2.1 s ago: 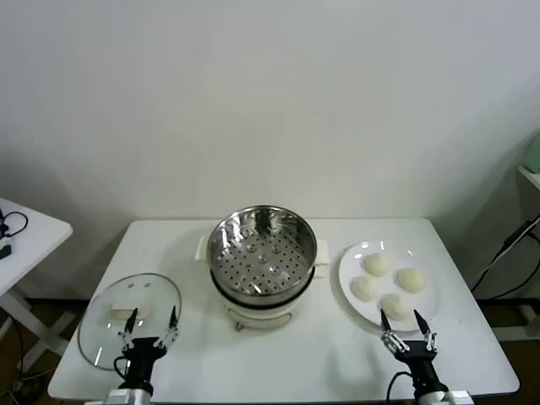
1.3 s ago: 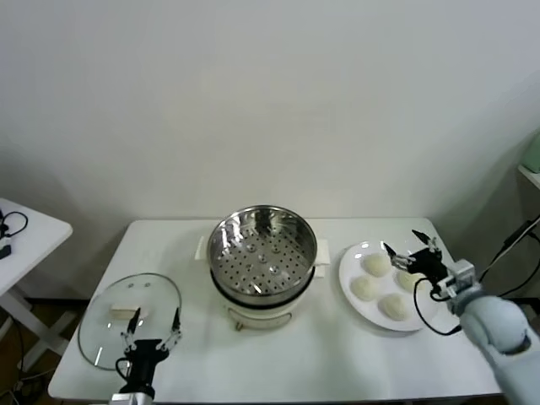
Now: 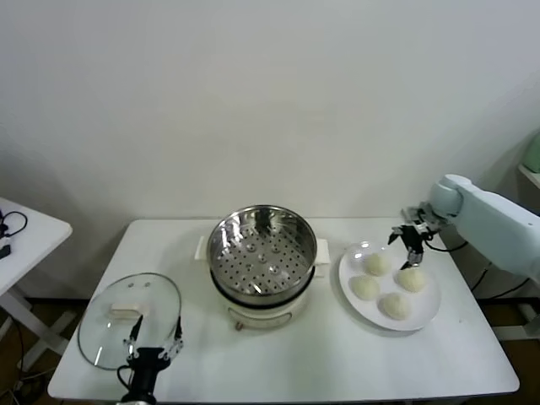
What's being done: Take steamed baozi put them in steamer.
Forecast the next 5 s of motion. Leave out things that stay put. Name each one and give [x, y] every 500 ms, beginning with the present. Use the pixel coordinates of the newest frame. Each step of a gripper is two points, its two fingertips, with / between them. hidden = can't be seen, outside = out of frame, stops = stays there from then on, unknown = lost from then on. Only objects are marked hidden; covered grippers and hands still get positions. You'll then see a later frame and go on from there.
white baozi: [377, 264] [377, 264] [376, 264] [375, 228] [306, 200] [273, 225] [262, 236] stops
robot's left gripper: [141, 318]/[177, 318] [139, 320]/[176, 320] [138, 321]/[175, 321] [136, 325]/[173, 325] [137, 325]/[174, 326] [139, 326]/[175, 327] [140, 325]/[176, 327] [138, 327]/[175, 329] [137, 329]/[174, 331] [138, 333]/[175, 335] [137, 336]/[174, 338]
robot's right gripper: [387, 246]/[398, 272] [376, 251]/[386, 275] [375, 253]/[383, 271] [369, 214]/[380, 232] [296, 192]/[316, 208] [262, 221]/[284, 229] [250, 229]/[274, 237] [259, 211]/[289, 223] [327, 231]/[353, 256] [373, 259]/[383, 289] [367, 273]/[371, 301]

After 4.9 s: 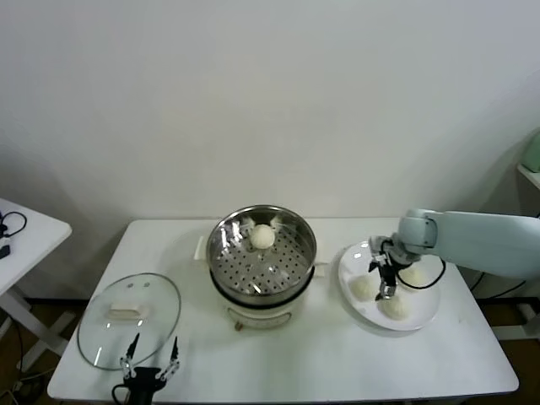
white baozi: [364, 288] [363, 287] [320, 256] [278, 225] [242, 242] [232, 255] stops
white baozi: [396, 306] [396, 306] [396, 306] [396, 306] [396, 306] [396, 306] [396, 306] [396, 306] [396, 306] [394, 305] [386, 275]
robot's right gripper: [369, 273]/[374, 302] [362, 279]/[364, 298] [353, 244]/[357, 264] [282, 208]/[285, 230] [235, 234]/[239, 255] [229, 244]/[235, 270] [305, 225]/[318, 253] [391, 264]/[408, 294] [396, 287]/[411, 318] [388, 296]/[396, 317] [382, 272]/[391, 292]

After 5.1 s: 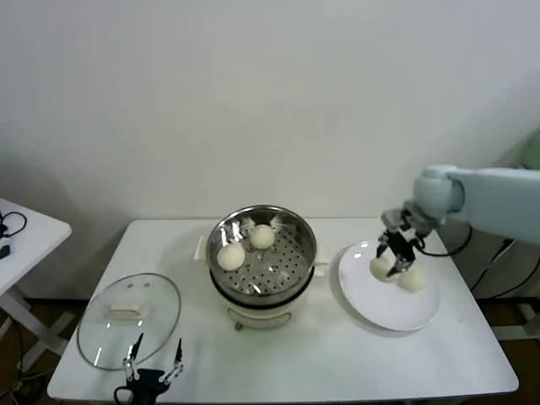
white baozi: [384, 268] [322, 238] [286, 246] [274, 263] [263, 280] stops
white baozi: [411, 279] [411, 279] [411, 279] [411, 279] [411, 279] [411, 279] [411, 279] [410, 279] [410, 278] [386, 237] [325, 220]
robot's left gripper: [141, 336]/[178, 340] [142, 338]/[179, 341] [141, 337]/[178, 340] [139, 337]/[176, 340] [140, 336]/[176, 339] [143, 334]/[180, 338] [143, 342]/[179, 346] [144, 347]/[180, 352] [142, 349]/[179, 354] [143, 346]/[179, 350] [144, 343]/[180, 348]
robot's right gripper: [376, 259]/[387, 279] [307, 225]/[329, 239] [258, 261]/[282, 264] [247, 284]/[271, 283] [258, 264]/[294, 265] [370, 235]/[399, 259] [408, 257]/[424, 285] [410, 263]/[422, 291] [405, 273]/[412, 290] [387, 235]/[393, 249] [322, 208]/[326, 224]

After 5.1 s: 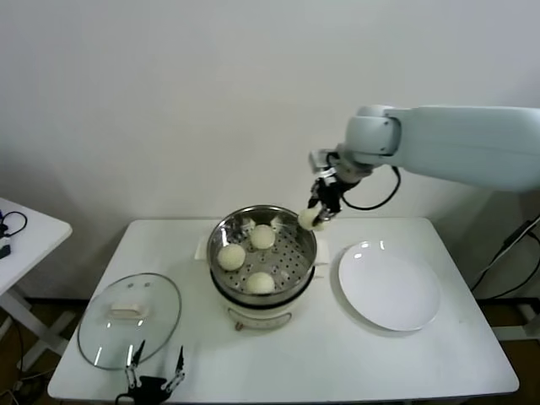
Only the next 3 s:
white baozi: [311, 219] [293, 252] [289, 256] stops
robot's left gripper: [143, 343]/[180, 348] [142, 344]/[178, 348] [142, 343]/[178, 347] [144, 340]/[181, 344] [145, 336]/[182, 341] [145, 332]/[182, 336] [144, 331]/[182, 334]
robot's right gripper: [310, 213]/[314, 229] [289, 246]/[295, 262] [284, 239]/[293, 268] [292, 207]/[295, 239] [327, 185]/[313, 213] [376, 181]/[349, 200] [415, 285]/[385, 292]

